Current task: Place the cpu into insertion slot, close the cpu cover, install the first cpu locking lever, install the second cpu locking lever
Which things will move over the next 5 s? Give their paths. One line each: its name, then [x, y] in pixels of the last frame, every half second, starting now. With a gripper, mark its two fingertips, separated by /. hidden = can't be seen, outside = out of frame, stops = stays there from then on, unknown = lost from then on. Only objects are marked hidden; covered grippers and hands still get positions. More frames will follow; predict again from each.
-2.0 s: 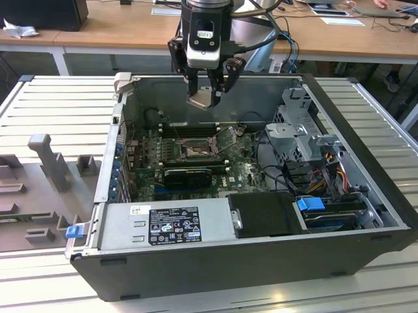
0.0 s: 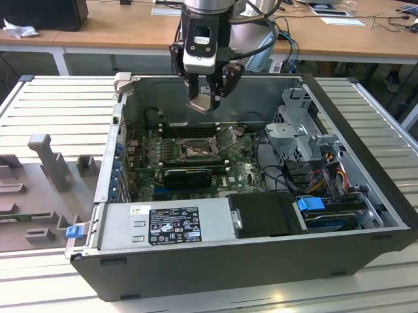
silver CPU chip: [202, 104] [203, 105] [203, 106] [203, 107] [203, 110] [203, 112] [202, 114] [202, 116] [202, 117] [201, 120] [201, 123]
gripper: [213, 108]/[195, 99] [213, 109]/[196, 100] [213, 110]/[197, 100] [213, 114]/[200, 102] [212, 117]/[200, 105] [211, 119]/[200, 107] [210, 122]/[200, 109] [209, 124]/[200, 110] [208, 125]/[201, 112] [207, 128]/[201, 114] [205, 131]/[200, 117]

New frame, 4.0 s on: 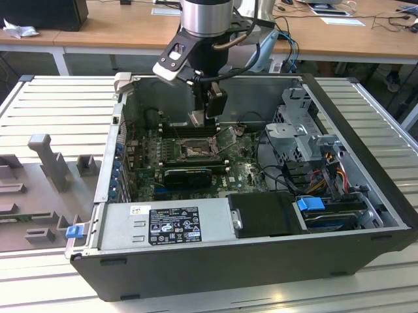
silver CPU chip: [202, 117] [201, 120] [201, 123] [200, 127] [199, 130] [199, 132] [199, 135] [198, 137] [198, 140] [198, 143] [197, 145]
gripper: [208, 125]/[201, 112] [207, 128]/[201, 114] [205, 131]/[200, 117] [203, 135]/[200, 121] [202, 139]/[201, 125] [202, 140]/[200, 126] [202, 143]/[200, 129] [200, 146]/[198, 133] [199, 150]/[198, 137] [199, 153]/[197, 139] [199, 154]/[197, 141]

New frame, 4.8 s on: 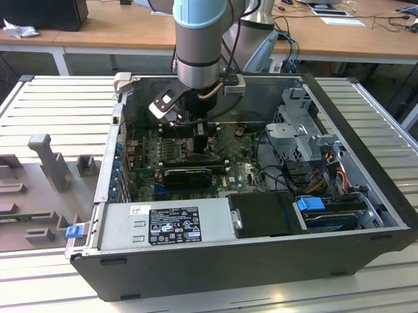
gripper: [199, 153]/[197, 140] [199, 155]/[197, 141] [199, 155]/[197, 142] [199, 156]/[197, 143] [199, 156]/[197, 143] [199, 155]/[197, 140] [199, 149]/[198, 142] [198, 145]/[198, 145] [198, 144]/[198, 144] [198, 143]/[198, 142] [201, 142]/[201, 142]

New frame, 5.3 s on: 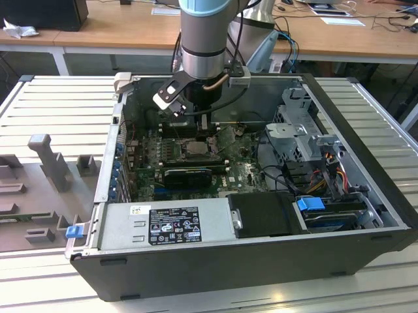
gripper: [202, 140]/[202, 140] [202, 138]/[202, 138] [206, 136]/[206, 136] [209, 136]/[209, 136] [213, 133]/[213, 132] [223, 132]/[223, 132] [229, 132]/[229, 132] [233, 132]/[233, 131] [237, 131]/[237, 131] [242, 132]/[242, 131] [244, 134]/[243, 134]

